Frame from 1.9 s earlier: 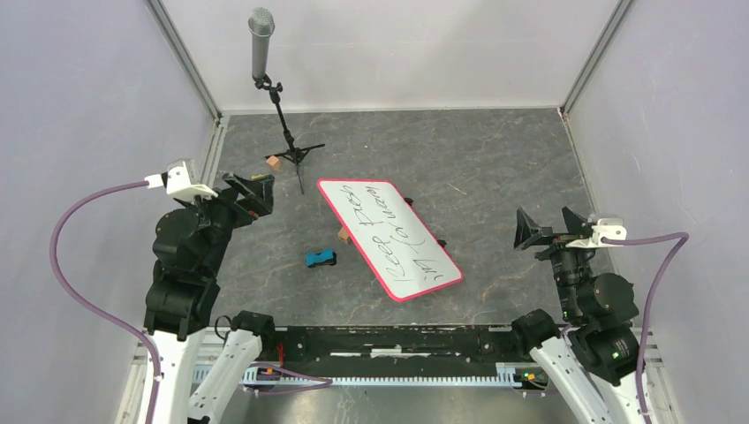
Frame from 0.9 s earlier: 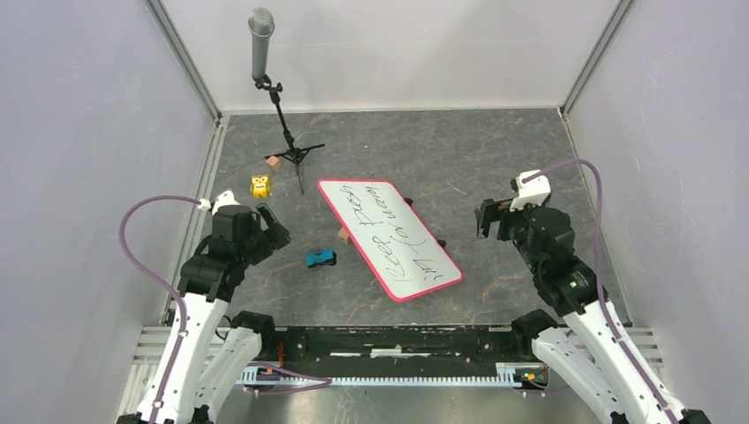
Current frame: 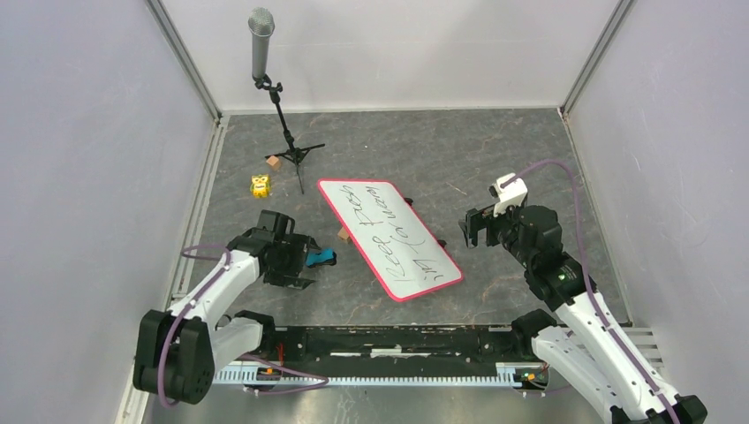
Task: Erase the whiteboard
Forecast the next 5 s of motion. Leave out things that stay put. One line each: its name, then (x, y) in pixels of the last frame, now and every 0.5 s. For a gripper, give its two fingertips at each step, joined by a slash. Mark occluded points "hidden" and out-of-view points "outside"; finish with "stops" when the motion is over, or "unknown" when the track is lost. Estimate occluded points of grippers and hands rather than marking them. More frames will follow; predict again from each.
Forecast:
blue eraser: (321, 258) (321, 258) (318, 256) (295, 229) hidden hidden (397, 223) (392, 227) stops
robot's left gripper: (313, 278)/(317, 250) (318, 270)/(318, 247) (319, 261)/(319, 252) (287, 241)/(290, 234) (338, 172)/(346, 171) (407, 184)/(415, 188) (397, 208)/(403, 214) (390, 218)/(396, 224) (377, 216)/(392, 230) (351, 199)/(381, 214) (325, 219)/(358, 216)
robot's right gripper: (461, 220)/(494, 206) (462, 223)/(494, 210) (463, 223)/(496, 210) (458, 228)/(489, 215) (447, 237)/(475, 222) (472, 214)/(507, 210) (471, 217)/(506, 211) (463, 223)/(497, 214) (442, 229)/(470, 222) (423, 227)/(447, 214) (431, 219)/(451, 216)

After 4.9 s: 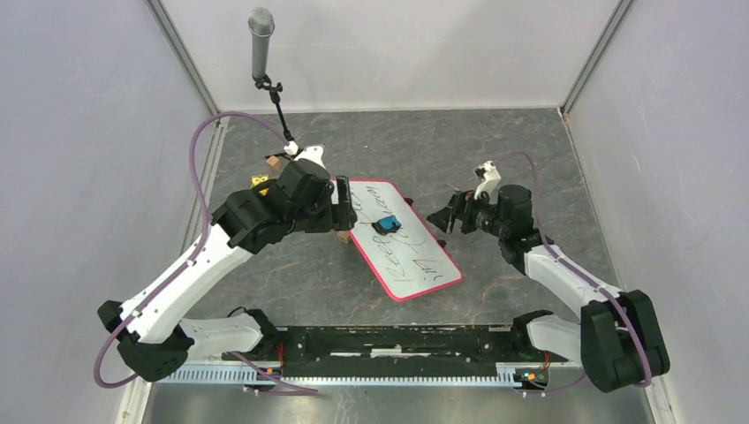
red-framed whiteboard: (390, 238) (390, 238) (375, 243) stops
blue eraser: (386, 225) (386, 225) (372, 231) stops
robot's left gripper: (321, 218)/(353, 216) (333, 220)/(366, 217) (323, 222)/(352, 214) (321, 224)/(343, 215) (326, 236)/(339, 231) (330, 239)/(340, 235) stops
robot's right gripper: (428, 217)/(448, 211) (430, 235)/(445, 238) (418, 267)/(428, 268) (405, 239)/(417, 216) (375, 240)/(375, 220) (371, 239)/(371, 220) (367, 234)/(368, 220) (366, 234)/(366, 224) (367, 238)/(368, 224) (366, 238)/(368, 221) (370, 242)/(373, 216)

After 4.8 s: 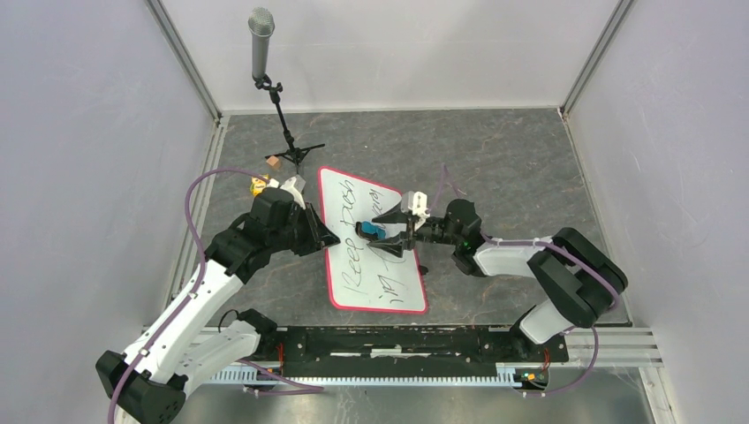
blue eraser: (370, 231) (370, 231) (369, 231) (364, 237) (354, 246) (368, 226) (371, 224) (352, 238) (357, 256) (364, 275) (352, 273)
robot's right gripper: (369, 242)/(372, 220) (369, 243)/(372, 218) (366, 239)/(368, 223) (363, 237)/(364, 229) (348, 255)/(349, 246) (372, 223)/(376, 217) (365, 227)/(369, 221) (347, 242)/(349, 233) (347, 266)/(348, 257) (372, 280)/(374, 272) (339, 272)/(343, 264)

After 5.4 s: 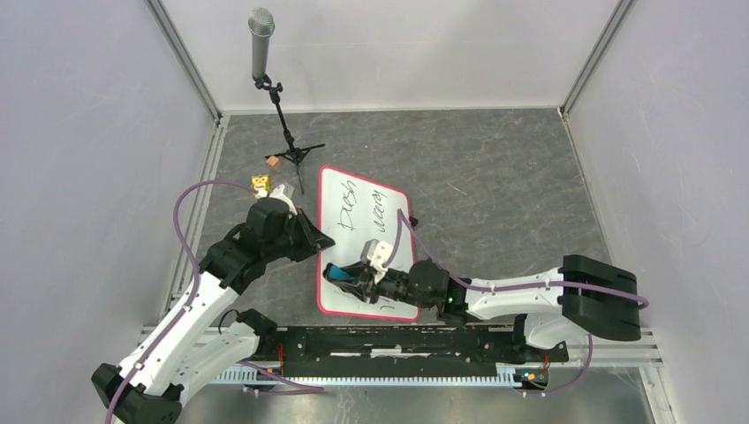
blue eraser: (338, 275) (367, 291) (343, 285) (338, 284) (361, 273) (377, 268) (385, 272) (364, 283) (369, 294) (401, 295) (366, 297)
robot's left gripper: (330, 243)/(331, 242) (331, 241)/(333, 240) (328, 240)/(330, 239) (327, 242)/(328, 241) (328, 240)/(329, 239) (324, 247)/(334, 241) (333, 267)/(340, 263) (342, 265)/(342, 265) stops
robot's right gripper: (334, 281)/(338, 272) (364, 295)/(368, 287) (338, 289)/(342, 280) (328, 293)/(331, 284) (357, 276)/(361, 268) (373, 272)/(378, 265) (380, 276)/(385, 269) (369, 283)/(374, 275) (367, 300)/(371, 292) (396, 298)/(400, 292) (359, 301)/(362, 293)

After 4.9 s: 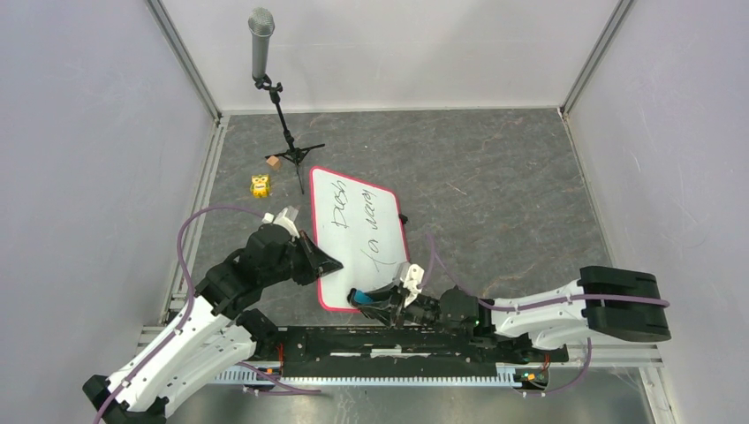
blue eraser: (362, 299) (395, 283) (359, 276) (396, 263) (370, 246) (380, 250) (375, 245) (378, 237) (384, 231) (381, 220) (382, 215)
robot's right gripper: (359, 302)/(362, 293) (392, 288)/(397, 282) (352, 280)/(357, 273) (394, 265)/(400, 261) (367, 247)/(373, 243) (374, 253)/(379, 249) (373, 262)/(378, 257) (375, 238)/(381, 234) (376, 234)/(382, 230) (361, 219)/(366, 215) (379, 217)/(385, 214)

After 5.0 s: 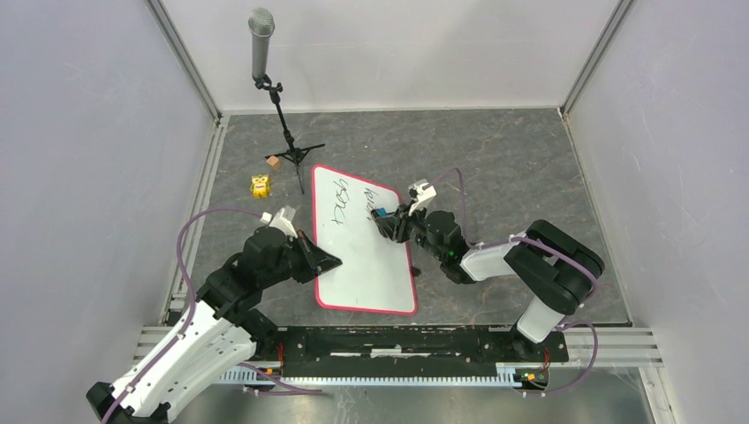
blue eraser: (383, 214) (379, 211) (373, 202) (376, 195) (360, 185) (366, 185) (376, 188) (371, 186) (367, 184) (380, 194) (389, 201)
robot's left gripper: (340, 263)/(340, 263) (340, 263)/(340, 263) (341, 262)/(341, 262) (341, 262)/(341, 262) (341, 262)/(341, 262) (341, 262)/(341, 262) (340, 262)/(340, 262) (341, 262)/(341, 262) (340, 262)/(340, 262) (341, 261)/(341, 261) (320, 256)/(341, 244)
robot's right gripper: (380, 216)/(386, 214) (382, 217)/(388, 215) (353, 201)/(358, 198) (374, 198)/(379, 196) (347, 183)/(353, 180) (373, 192)/(378, 190) (378, 193)/(384, 191) (375, 191)/(380, 188) (360, 185)/(364, 182) (385, 202)/(390, 200) (386, 204)/(391, 201)

